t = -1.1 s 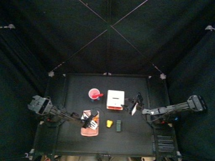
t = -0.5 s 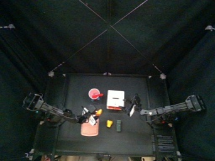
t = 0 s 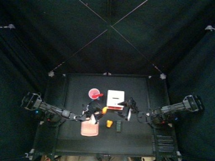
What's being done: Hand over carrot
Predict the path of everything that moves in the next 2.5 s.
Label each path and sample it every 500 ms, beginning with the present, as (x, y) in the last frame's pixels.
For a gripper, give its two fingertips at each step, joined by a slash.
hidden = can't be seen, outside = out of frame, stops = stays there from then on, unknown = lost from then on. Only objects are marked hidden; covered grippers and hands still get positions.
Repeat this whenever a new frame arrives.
orange toy carrot: (104, 111) (108, 111) (110, 112) stops
robot's left gripper: (102, 110)/(104, 115) (106, 109)/(108, 116) (109, 111)/(111, 118) stops
robot's right gripper: (117, 113)/(118, 106) (114, 116)/(116, 108) (113, 116)/(114, 108) (112, 115)/(114, 108) (111, 115)/(113, 108) (111, 114)/(113, 108)

